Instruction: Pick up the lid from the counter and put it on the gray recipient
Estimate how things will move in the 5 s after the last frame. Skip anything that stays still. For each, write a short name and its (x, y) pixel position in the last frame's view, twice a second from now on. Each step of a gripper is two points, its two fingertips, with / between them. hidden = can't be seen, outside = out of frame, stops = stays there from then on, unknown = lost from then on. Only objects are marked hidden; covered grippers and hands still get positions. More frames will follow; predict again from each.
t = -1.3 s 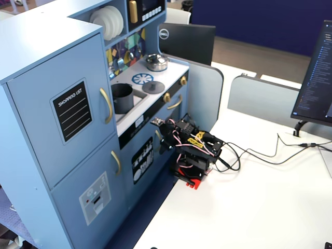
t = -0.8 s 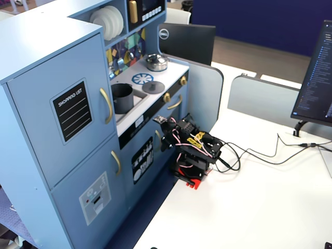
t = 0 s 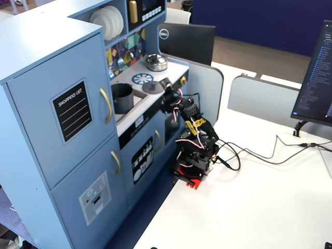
gray round lid: (154, 88) (154, 88) (154, 88) (154, 88) (154, 88) (154, 87) (154, 85) (147, 78) (139, 74) (125, 85) (123, 87)
black robot gripper: (161, 110)/(163, 109) (150, 90)/(162, 87) (148, 87)/(160, 83) (147, 87)/(159, 83) (146, 86)/(158, 82) (148, 86)/(157, 83) (151, 84)/(154, 82) (144, 76)/(147, 74) (135, 72)/(138, 70) (122, 83)/(125, 81) (118, 86)/(121, 84)

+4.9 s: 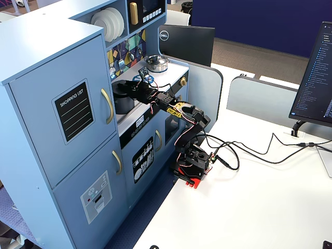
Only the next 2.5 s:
black robot gripper: (118, 86)/(121, 84) (117, 88)/(120, 86) (115, 90)/(119, 87) (123, 96)/(129, 90) (143, 119)/(147, 115) (153, 143)/(154, 142)

